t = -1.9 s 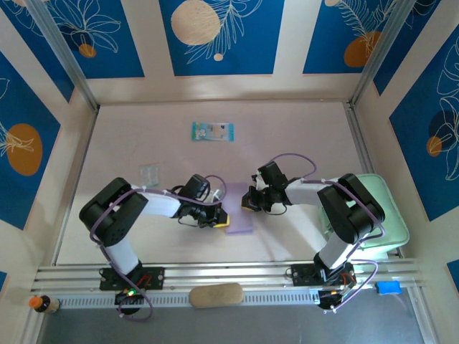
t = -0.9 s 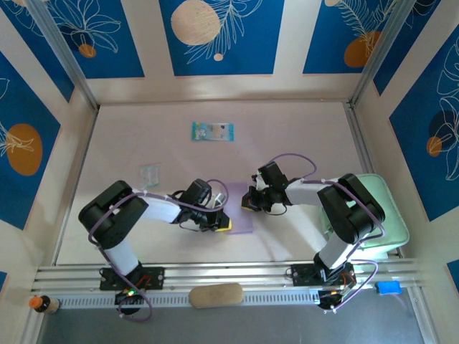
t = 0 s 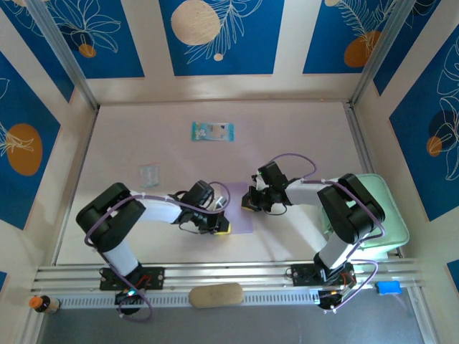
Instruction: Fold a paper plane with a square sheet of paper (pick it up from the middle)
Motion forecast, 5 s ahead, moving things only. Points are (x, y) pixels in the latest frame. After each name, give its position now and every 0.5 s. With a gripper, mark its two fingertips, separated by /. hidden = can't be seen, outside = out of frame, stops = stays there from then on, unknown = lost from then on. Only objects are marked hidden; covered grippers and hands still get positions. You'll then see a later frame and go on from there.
robot's left gripper: (229, 232)/(229, 232) (227, 236)/(227, 236) (232, 213)/(232, 213) (229, 219)/(229, 219) (230, 203)/(230, 203) (228, 206)/(228, 206) (229, 197)/(229, 197) (230, 192)/(230, 192) (227, 188)/(227, 188) (225, 184)/(227, 183) (228, 195)/(229, 195)

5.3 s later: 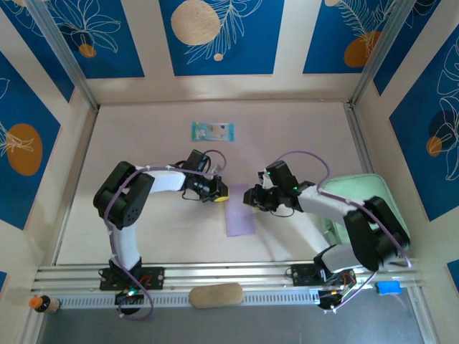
robot's right gripper: (245, 201)/(249, 204) (253, 222)/(262, 226) (248, 228)/(257, 233) (247, 227)/(255, 232) (242, 219)/(251, 225) (244, 219)/(252, 225) (245, 221)/(253, 227) (245, 222)/(253, 228) (245, 223)/(253, 229) (242, 217)/(250, 223) (243, 215)/(249, 220)

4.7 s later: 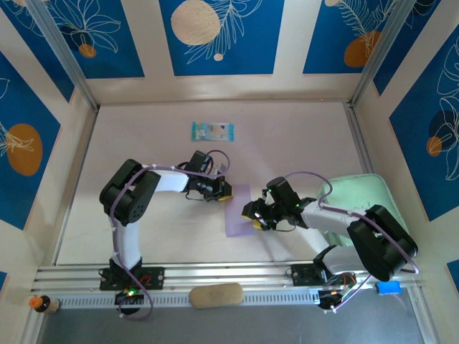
robot's left gripper: (232, 197)/(233, 197) (232, 197)/(234, 197) (226, 193)/(234, 190) (216, 192)/(224, 191) (234, 217)/(243, 227) (241, 216)/(250, 232) (241, 214)/(248, 226) (243, 222)/(244, 222) (250, 214)/(250, 214) stops
robot's right gripper: (243, 215)/(251, 221) (244, 212)/(249, 217) (246, 213)/(246, 213) (240, 205)/(242, 207) (243, 205)/(245, 206) (244, 206)/(245, 207) (244, 206)/(245, 207) (247, 202)/(250, 206) (265, 204)/(269, 208) (258, 219)/(259, 220) (254, 223)/(254, 223)

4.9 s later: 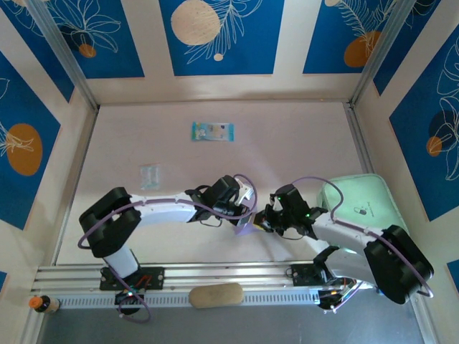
robot's left gripper: (249, 216)/(249, 216) (248, 216)/(248, 216) (242, 213)/(242, 213) (236, 214)/(236, 214) stops

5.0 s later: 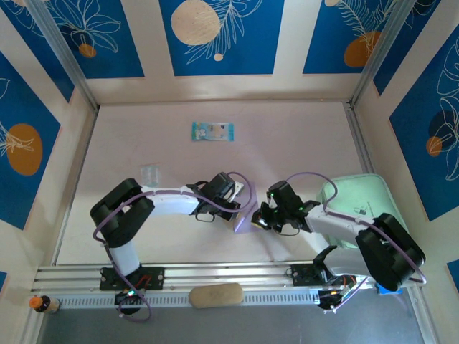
robot's left gripper: (236, 212)/(236, 212) (237, 213)/(237, 213) (237, 213)/(237, 213) (237, 213)/(237, 213) (237, 213)/(237, 213) (237, 213)/(237, 213) (237, 213)/(237, 213) (237, 213)/(237, 213) (237, 213)/(237, 213) (234, 205)/(238, 207) (246, 218)/(246, 218)
robot's right gripper: (253, 221)/(253, 221) (251, 214)/(251, 214) (245, 210)/(245, 210) (248, 216)/(248, 216) (248, 206)/(248, 206) (252, 206)/(252, 206) (255, 206)/(255, 206) (254, 201)/(254, 201) (251, 212)/(251, 212) stops

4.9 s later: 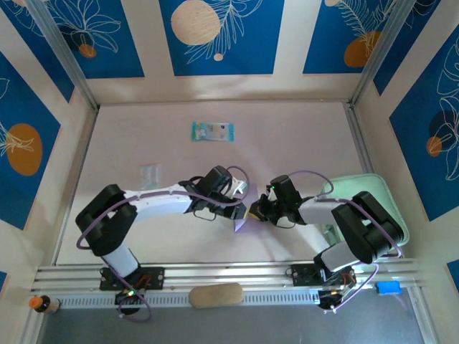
robot's left gripper: (244, 215)/(245, 215) (250, 222)/(251, 222) (249, 225)/(250, 226) (245, 226)/(246, 226) (243, 226)/(244, 226) (242, 227)/(243, 227) (236, 230)/(237, 231) (240, 222)/(240, 222) (245, 227)/(247, 227) (237, 233)/(238, 234) (240, 226)/(241, 226)

